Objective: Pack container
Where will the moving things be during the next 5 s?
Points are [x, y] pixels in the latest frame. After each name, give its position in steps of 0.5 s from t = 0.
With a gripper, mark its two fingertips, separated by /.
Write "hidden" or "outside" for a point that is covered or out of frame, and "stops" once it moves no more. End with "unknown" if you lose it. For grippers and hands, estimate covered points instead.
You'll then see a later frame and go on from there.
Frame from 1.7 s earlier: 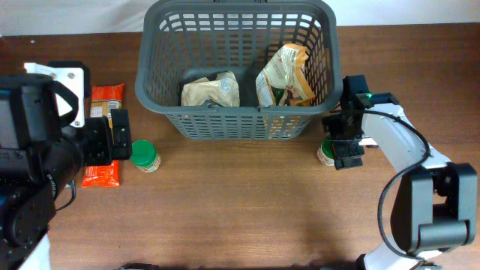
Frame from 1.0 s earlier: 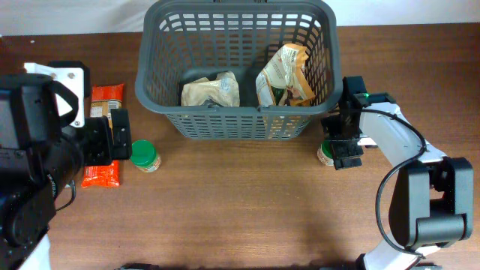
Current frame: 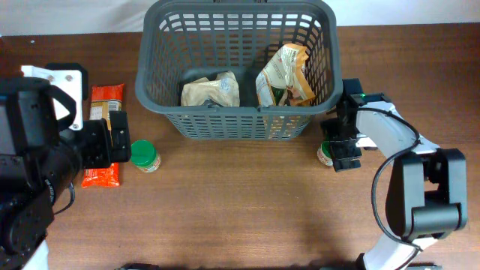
small jar with green lid: [329, 153] [330, 154] [329, 157] [374, 157] [421, 101] hidden hidden hidden hidden hidden hidden
robot's right gripper: [327, 140]/[337, 170] [328, 145]/[336, 169] [328, 150]/[334, 169] [375, 151]/[377, 172] [414, 84]/[430, 105] [287, 64]/[315, 56] [255, 70]/[277, 60] [250, 74]/[272, 68] [254, 86]/[276, 83] [249, 97]/[270, 95] [241, 98]/[275, 94]

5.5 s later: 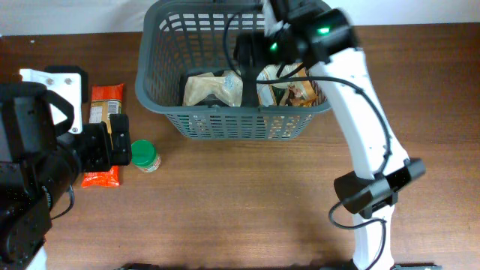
robot's left gripper: [64, 125]/[126, 124] [63, 120]/[125, 119] [62, 116]/[124, 114] [76, 95]/[132, 90] [68, 127]/[113, 106] [100, 146]/[138, 132] [115, 159]/[150, 148] [123, 159]/[158, 150] [122, 160]/[157, 152] [126, 155]/[160, 149] [128, 156]/[162, 150]
robot's right gripper: [239, 52]/[277, 49] [362, 8]/[408, 19] [472, 9]/outside [477, 41]/outside outside stops

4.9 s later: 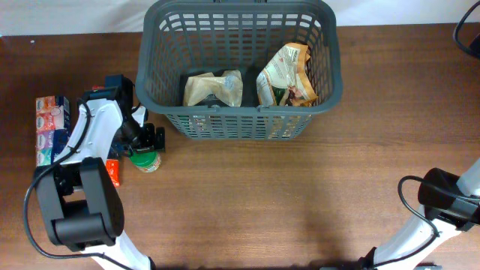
small jar with green lid: [145, 156] [137, 158] [138, 158] [137, 158] [137, 158] [107, 89] hidden hidden [223, 71] [225, 92] [228, 106]
robot's left gripper: [130, 156]/[163, 151] [117, 158]/[151, 151] [125, 161]/[158, 153] [126, 161]/[158, 153] [135, 160]/[153, 156] [110, 96]/[131, 91] outside [208, 10]/[233, 19] [224, 62]/[244, 69] [224, 83]/[243, 89] [219, 79]/[249, 89]

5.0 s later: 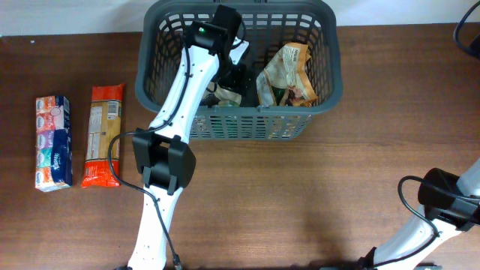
orange spaghetti packet: [104, 136] [104, 136] [104, 136] [104, 136] [104, 136] [104, 136] [104, 135] [105, 132] [101, 114] [61, 21] [227, 19]
robot's left gripper: [219, 79]/[249, 89] [142, 25]/[189, 34] [35, 65]/[85, 53] [73, 128]/[109, 115] [85, 141]/[120, 135] [81, 132]/[116, 127] [94, 142]/[127, 137] [105, 142]/[119, 140] [110, 127]/[111, 127] [60, 23]/[62, 23] [225, 26]/[226, 26]

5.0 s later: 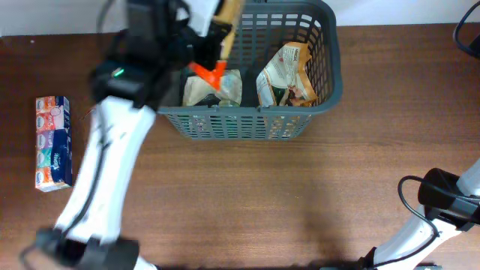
orange spaghetti packet: [227, 19] [239, 49] [245, 75] [246, 79] stops
robot's left gripper: [225, 26]/[226, 26] [240, 69]/[240, 69] [225, 66]/[255, 80] [83, 34]/[141, 44] outside/[35, 98] [44, 149]/[79, 132] [27, 149]/[66, 138] [45, 153]/[81, 144] [42, 155]/[78, 145] [45, 155]/[80, 146] [52, 158]/[85, 149]

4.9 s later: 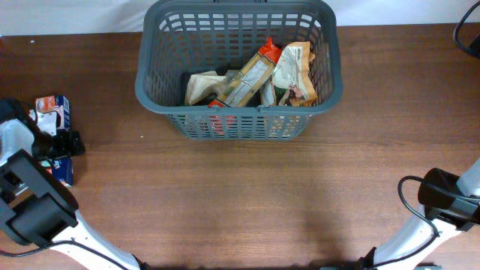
blue multicolour tissue pack: [54, 143] [55, 142] [45, 116] [16, 53] [149, 21] [265, 25] [241, 46] [228, 60] [225, 67] [224, 71] [223, 73]
robot's left gripper: [52, 158]/[85, 149] [55, 160]/[87, 151] [70, 153]/[73, 151] [11, 51]/[16, 50] outside [254, 38]/[257, 42] [228, 63]/[230, 66] [216, 68]/[221, 75] [208, 53]/[228, 79] [148, 5]/[188, 43] [81, 40]/[142, 77]

